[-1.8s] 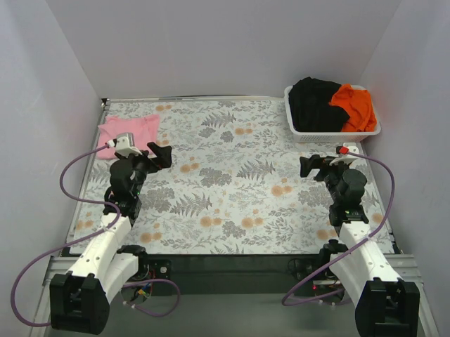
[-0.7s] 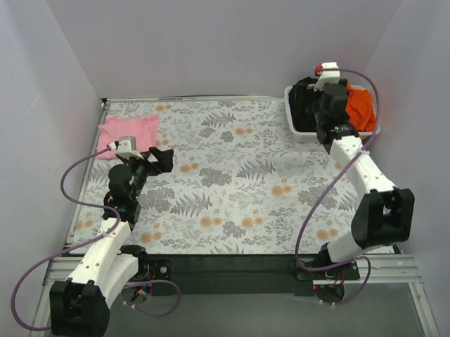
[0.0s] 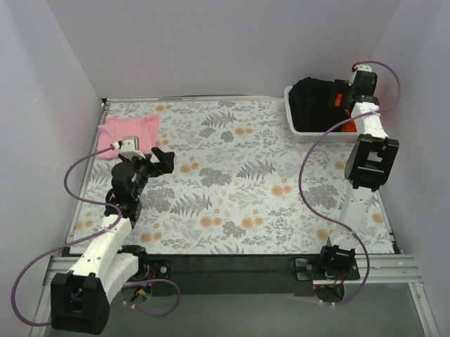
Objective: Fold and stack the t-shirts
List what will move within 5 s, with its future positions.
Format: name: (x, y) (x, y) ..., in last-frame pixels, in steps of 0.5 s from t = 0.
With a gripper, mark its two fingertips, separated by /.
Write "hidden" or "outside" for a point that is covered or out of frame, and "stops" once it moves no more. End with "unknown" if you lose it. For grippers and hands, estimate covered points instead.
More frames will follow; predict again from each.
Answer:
black t-shirt with blue star: (316, 106) (316, 106) (318, 106) (315, 108) (290, 119) (265, 135) (261, 147) (252, 160) (252, 160) (252, 160) (256, 155)
robot's left gripper: (150, 155)/(173, 152) (151, 157)/(174, 154) (152, 157)/(175, 154) (152, 157)/(175, 154) (153, 157)/(175, 154) (152, 156)/(174, 153) (152, 156)/(174, 153) (157, 158)/(177, 155) (180, 182)/(197, 178) (193, 193)/(210, 190) (209, 191)/(225, 195)
robot's right gripper: (333, 102)/(357, 105) (335, 106)/(347, 107) (339, 110)/(341, 111) (330, 67)/(332, 66) (276, 80)/(278, 79) (228, 125)/(229, 124) (195, 167)/(196, 165) (216, 155)/(241, 141) (225, 185)/(245, 172) (233, 187)/(239, 183) (235, 179)/(237, 178)

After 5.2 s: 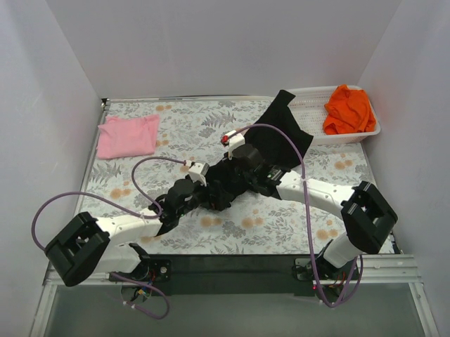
black t-shirt with blue star: (259, 152) (253, 156) (247, 160) (242, 164) (233, 164) (229, 166) (229, 166) (228, 166) (220, 171) (210, 185) (210, 188)
robot's left gripper: (215, 190)/(232, 195) (222, 182)/(236, 187) (232, 186)/(234, 187) (216, 153)/(218, 153) (175, 143)/(177, 143) (165, 144)/(167, 143) (165, 144)/(167, 143) (163, 144)/(165, 144) (149, 144)/(151, 143) (139, 145)/(140, 144) (123, 146)/(141, 133)
robot's right gripper: (227, 167)/(229, 167) (224, 164)/(225, 163) (223, 164)/(225, 163) (237, 148)/(262, 138) (256, 159)/(281, 153) (266, 164)/(289, 161) (267, 168)/(287, 165) (272, 171)/(275, 170) (271, 179)/(272, 179) (256, 206)/(261, 204) (246, 164)/(265, 160)

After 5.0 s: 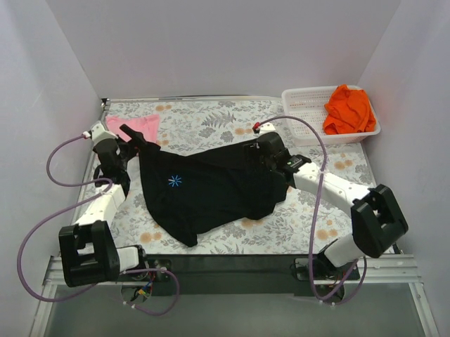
black t-shirt with blue star: (210, 188) (212, 187) (212, 187) (219, 191) (226, 194) stops
robot's left gripper: (123, 146)/(141, 133) (137, 169)/(156, 157) (143, 175)/(157, 167) (146, 175)/(160, 168) (161, 176)/(176, 172) (168, 180)/(173, 179) (163, 176)/(165, 176) (150, 174)/(152, 173) (117, 190)/(135, 177) (139, 165)/(161, 155) (155, 161)/(173, 158)
robot's right gripper: (247, 164)/(266, 159) (264, 162)/(281, 161) (277, 172)/(282, 171) (290, 178)/(292, 178) (297, 187)/(299, 187) (292, 189)/(303, 189) (289, 187)/(301, 186) (283, 173)/(295, 172) stops

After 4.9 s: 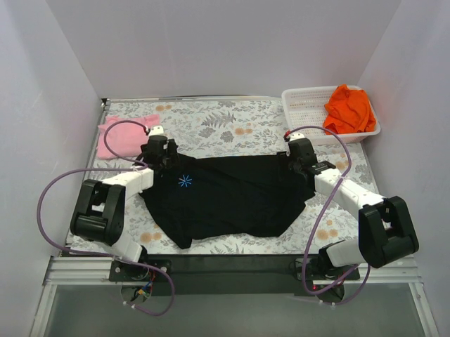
robot's left gripper: (157, 161)/(173, 158) (164, 161)/(166, 161) (168, 154)/(169, 154) (168, 132)/(169, 131) (170, 125)/(171, 124) (170, 127)/(171, 126) (168, 123)/(169, 122) (167, 127)/(169, 126) (168, 128)/(170, 127) (170, 131)/(171, 130) (170, 132)/(171, 131)
robot's right gripper: (281, 174)/(293, 172) (280, 174)/(293, 172) (281, 173)/(294, 172) (283, 179)/(296, 178) (287, 180)/(295, 179) (290, 171)/(292, 171) (288, 131)/(290, 131) (280, 148)/(291, 147) (273, 149)/(288, 148) (271, 148)/(284, 146) (277, 148)/(279, 148)

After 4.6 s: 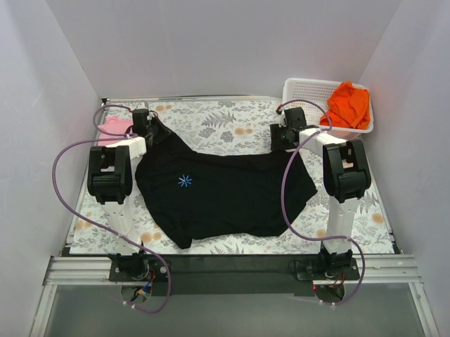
robot's left gripper: (170, 132)/(171, 131) (170, 131)/(171, 130) (166, 127)/(167, 126) (165, 127)/(166, 126) (165, 128)/(166, 127) (165, 128)/(166, 127) (164, 126)/(165, 125) (161, 117)/(162, 116) (154, 123)/(167, 109) (144, 141)/(162, 128) (136, 160)/(154, 145)
robot's right gripper: (273, 148)/(282, 147) (278, 144)/(280, 144) (278, 130)/(283, 129) (271, 146)/(286, 145) (275, 150)/(283, 149) (279, 150)/(280, 149) (284, 128)/(285, 128) (286, 115)/(288, 115) (271, 116)/(294, 113) (206, 130)/(220, 118) (180, 145)/(189, 133)

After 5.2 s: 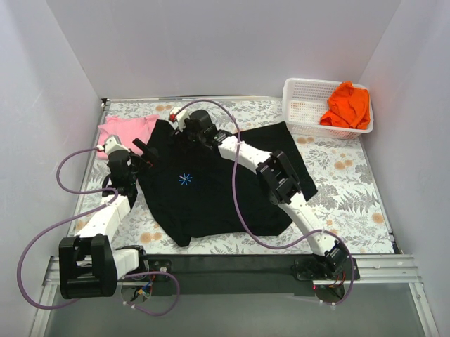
robot's left gripper: (137, 164)/(155, 149) (138, 164)/(156, 150) (153, 155)/(167, 144) (171, 140)/(183, 132) (168, 146)/(181, 137) (171, 146)/(181, 138) (177, 139)/(179, 137) (180, 135)/(181, 135) (181, 125)/(182, 124) (172, 140)/(188, 131) (175, 137)/(185, 132)
robot's right gripper: (175, 144)/(182, 133) (182, 144)/(189, 135) (198, 148)/(204, 143) (213, 141)/(220, 135) (228, 148)/(237, 141) (239, 148)/(248, 141) (240, 149)/(250, 143) (243, 150)/(252, 144) (244, 149)/(253, 143) (243, 150)/(253, 143) (242, 153)/(253, 146)

